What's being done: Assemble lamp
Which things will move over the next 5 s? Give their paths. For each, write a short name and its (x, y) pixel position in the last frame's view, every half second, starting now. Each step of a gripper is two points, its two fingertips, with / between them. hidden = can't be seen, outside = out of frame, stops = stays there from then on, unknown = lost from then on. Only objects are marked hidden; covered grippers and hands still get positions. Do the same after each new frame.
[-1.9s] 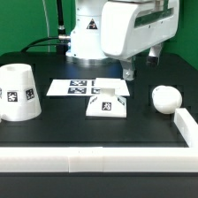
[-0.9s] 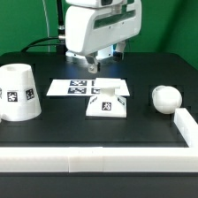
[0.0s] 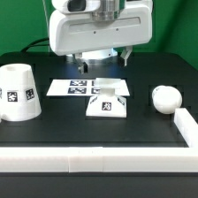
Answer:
white lamp base: (107, 100) (107, 100) (107, 100) (107, 100) (107, 100) (111, 102) (119, 106) (137, 117) (154, 127) (164, 134) (166, 135)
gripper: (86, 71)/(118, 66) (87, 71)/(121, 69) (92, 78)/(125, 78) (92, 85)/(124, 84) (94, 87)/(122, 86) (96, 87)/(120, 86) (103, 91)/(129, 90) (124, 103)/(152, 100) (137, 113)/(168, 110) (151, 122)/(183, 118) (147, 122)/(188, 118)

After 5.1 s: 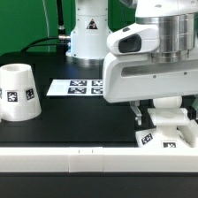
white light bulb: (167, 99) (167, 99) (167, 99) (167, 99) (167, 99) (167, 99) (167, 99) (167, 99) (167, 99) (165, 78) (166, 70)
gripper: (147, 122)/(188, 118) (143, 105)/(182, 102) (150, 94)/(185, 92) (151, 94)/(186, 91) (152, 93)/(186, 89) (151, 93)/(184, 90) (149, 100)/(181, 97) (150, 105)/(182, 102) (153, 105)/(179, 102) (151, 90)/(178, 85) (150, 77)/(180, 71)

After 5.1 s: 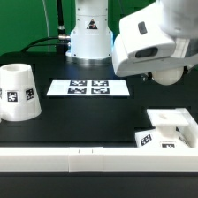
white light bulb: (166, 70) (165, 66) (166, 65) (166, 68) (170, 66) (176, 64) (177, 72) (175, 80) (173, 87) (173, 90) (170, 90)
gripper: (151, 78)/(180, 72) (149, 64)/(181, 58) (148, 69)/(181, 64) (151, 66)/(186, 62) (154, 64)/(187, 60) (160, 60)/(193, 57) (163, 70)/(196, 67) (161, 77)/(194, 73) (159, 85)/(191, 81) (159, 88)/(191, 83) (157, 81)/(195, 76)

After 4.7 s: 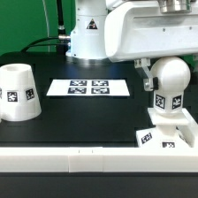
gripper: (157, 88)/(193, 83) (157, 72)/(196, 68) (156, 75)/(195, 71) (152, 80)/(190, 72) (151, 83)/(189, 75) (155, 82)/(186, 75) (151, 81)/(188, 77) (152, 79)/(189, 81) (157, 78)/(186, 83) (153, 78)/(190, 83) (149, 80)/(194, 81)

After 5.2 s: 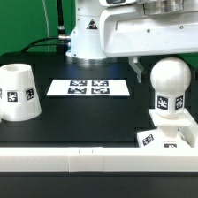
gripper: (148, 81)/(195, 80) (149, 83)/(193, 76) (152, 86)/(186, 76) (165, 86)/(181, 75) (174, 88)/(167, 76) (176, 89)/(161, 77) (172, 88)/(162, 78) (163, 88)/(170, 78) (160, 87)/(178, 79) (154, 86)/(185, 81) (149, 84)/(187, 82)

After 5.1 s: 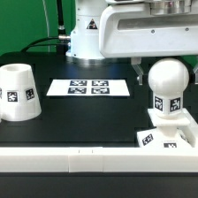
gripper: (149, 83)/(187, 82) (149, 82)/(188, 83) (159, 79)/(187, 86) (164, 80)/(186, 88) (156, 80)/(194, 86) (152, 81)/(196, 82) (152, 86)/(194, 79) (155, 87)/(187, 77) (161, 89)/(178, 76) (172, 89)/(169, 77) (185, 91)/(164, 78)

